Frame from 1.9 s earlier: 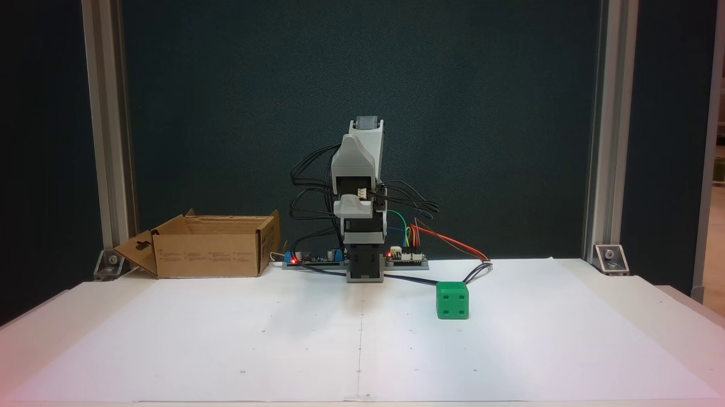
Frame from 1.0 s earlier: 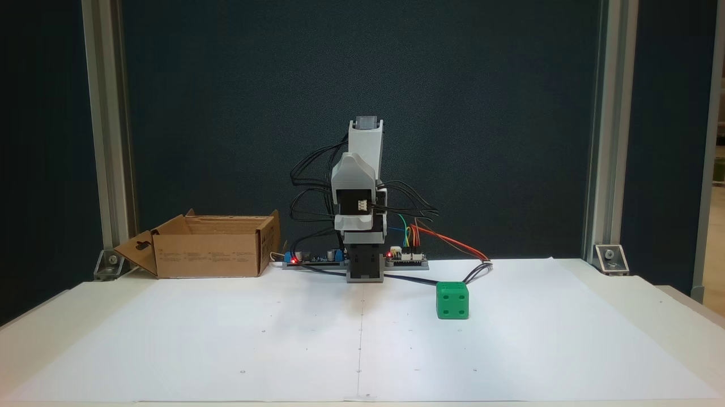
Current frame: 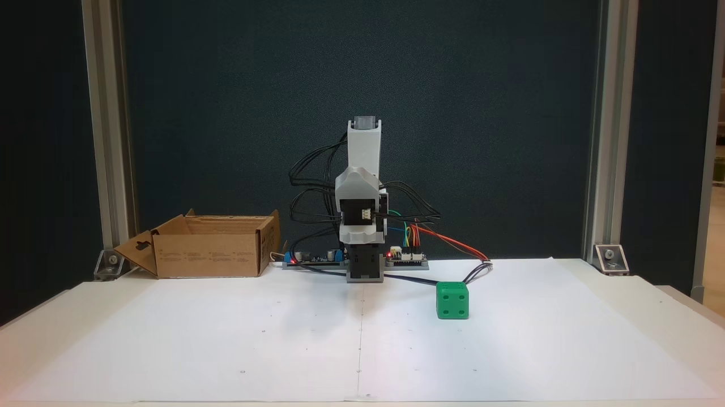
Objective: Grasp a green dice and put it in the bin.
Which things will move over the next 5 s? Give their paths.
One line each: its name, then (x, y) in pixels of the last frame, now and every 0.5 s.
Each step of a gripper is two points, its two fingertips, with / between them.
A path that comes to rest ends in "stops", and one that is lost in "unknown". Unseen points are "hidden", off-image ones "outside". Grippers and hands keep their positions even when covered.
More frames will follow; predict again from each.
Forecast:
gripper: (361, 177)/(362, 224) (360, 143)/(365, 194) (386, 175)/(399, 204) (408, 203)/(409, 203) (434, 206)/(433, 204) (463, 233)/(456, 225) (458, 275)/(453, 263) (465, 266)/(461, 259) (456, 277)/(453, 268) (458, 298)/(454, 284) (458, 309)/(455, 295)

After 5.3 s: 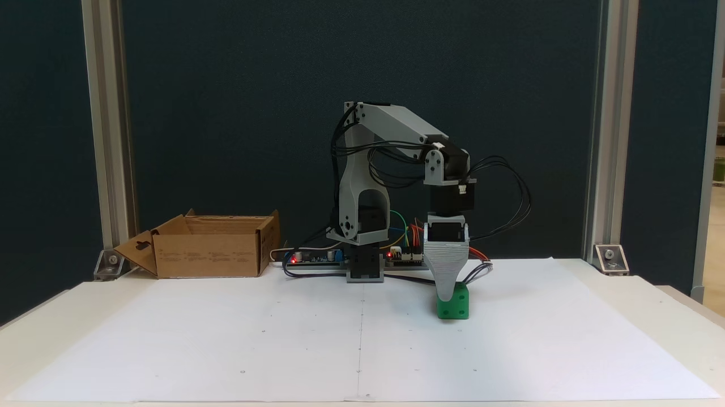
green dice: (453, 301) (453, 301) (453, 301) (444, 301) (433, 218) (315, 189) (260, 209) (228, 235) hidden hidden hidden
gripper: (459, 310)/(457, 296) (460, 318)/(457, 303) (463, 324)/(460, 310) (456, 323)/(456, 316) (442, 238)/(447, 237) (294, 207)/(314, 212) (194, 183)/(214, 190) (203, 234)/(225, 235) (140, 151)/(174, 177) (238, 120)/(263, 162) (372, 171)/(372, 215)

